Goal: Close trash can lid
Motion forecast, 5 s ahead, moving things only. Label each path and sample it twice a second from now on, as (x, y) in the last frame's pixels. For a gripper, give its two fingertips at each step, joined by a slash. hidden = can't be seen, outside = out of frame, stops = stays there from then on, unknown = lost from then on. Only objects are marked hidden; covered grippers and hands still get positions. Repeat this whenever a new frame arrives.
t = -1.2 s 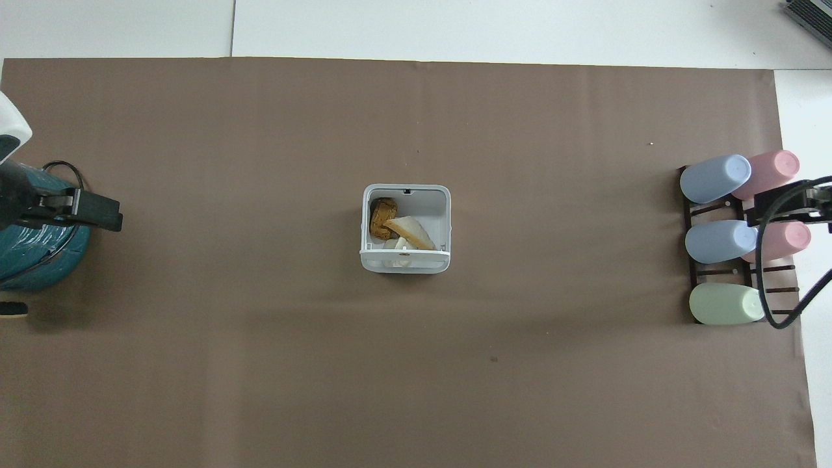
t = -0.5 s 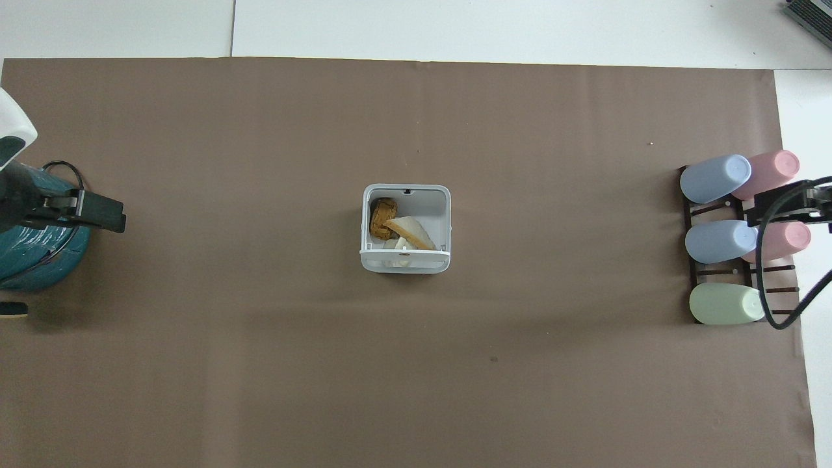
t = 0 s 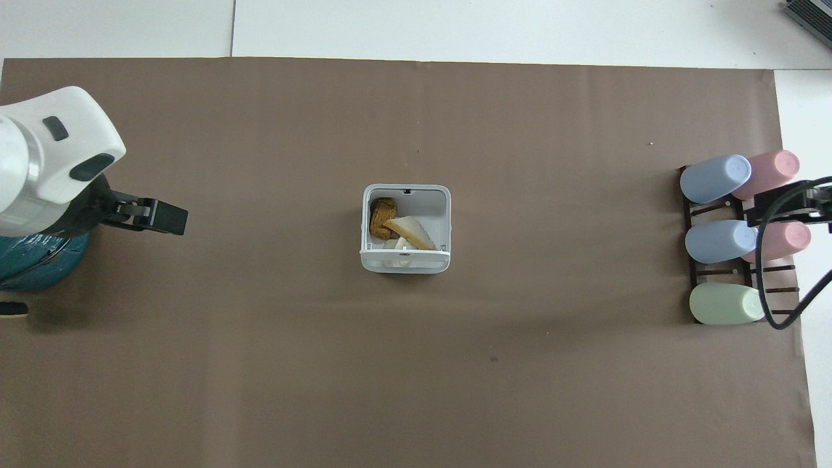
white trash can lid: (406, 259) (406, 259) (406, 259) hidden (406, 235) (406, 231) stops
robot's left gripper: (177, 223)/(108, 214) (258, 250)/(244, 245) (342, 270)/(341, 270) (403, 263)/(403, 262) (408, 227)/(407, 227) (407, 207)/(406, 207) (414, 196)/(413, 196) (415, 191)/(414, 191) (415, 192)/(414, 192) (410, 196)/(410, 196) (393, 207)/(392, 207)

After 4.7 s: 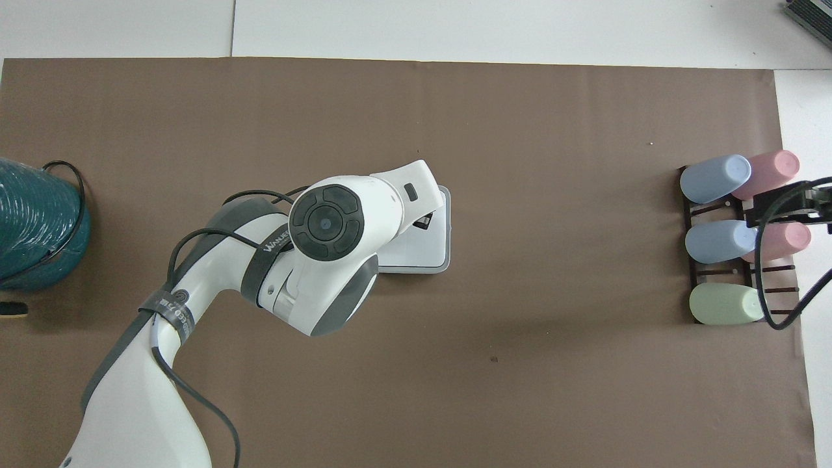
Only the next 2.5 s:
robot's left gripper: (404, 201)/(403, 201) (381, 210)/(381, 209) (296, 209)/(261, 201) (193, 222)/(128, 219) (115, 220)/(45, 217) (75, 213)/outside

